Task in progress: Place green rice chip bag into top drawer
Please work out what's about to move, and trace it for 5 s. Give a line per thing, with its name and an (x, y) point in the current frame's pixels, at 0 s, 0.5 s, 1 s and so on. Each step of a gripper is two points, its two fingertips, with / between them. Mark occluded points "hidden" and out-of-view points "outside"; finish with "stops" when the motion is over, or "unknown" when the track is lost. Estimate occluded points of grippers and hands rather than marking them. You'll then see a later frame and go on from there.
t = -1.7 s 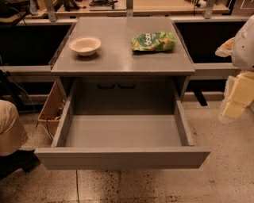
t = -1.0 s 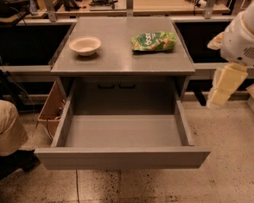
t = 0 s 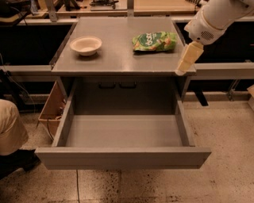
green rice chip bag: (154, 42) (154, 42) (154, 42) (154, 42) (154, 42) (154, 42) (154, 42) (154, 42) (153, 41) (153, 38) (157, 32)
robot gripper: (179, 73)/(186, 29) (176, 70)/(183, 28) (173, 67)/(181, 27) (165, 62)/(178, 26) (160, 56)/(175, 27) (157, 53)/(174, 28) (154, 50)/(171, 30) (151, 49)/(167, 33) (155, 47)/(164, 36) (161, 42)/(164, 35) (167, 34)/(170, 27)

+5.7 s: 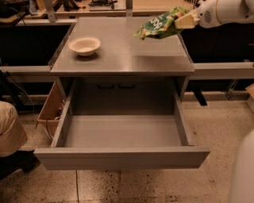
green rice chip bag: (162, 25) (155, 29) (154, 31) (148, 47) (143, 69) (138, 86) (134, 95) (135, 101) (135, 108) (134, 112) (133, 114)
robot gripper: (176, 24)/(177, 17) (170, 29)/(172, 21) (170, 31)/(172, 22) (165, 47)/(167, 38) (161, 68)/(164, 59) (154, 85)/(157, 76) (149, 94)/(152, 86) (148, 101)/(151, 92) (146, 107)/(150, 99) (145, 111)/(149, 103) (144, 113)/(148, 105)

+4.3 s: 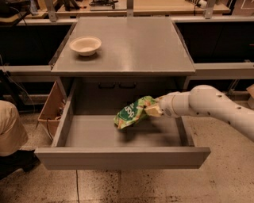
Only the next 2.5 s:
green rice chip bag: (135, 112) (133, 114) (131, 116) (129, 119) (126, 121) (126, 121)
robot gripper: (145, 110)/(149, 103) (145, 112)/(149, 104) (144, 113)/(154, 101) (144, 113)/(162, 94) (144, 114)/(169, 87) (155, 96)/(182, 66)

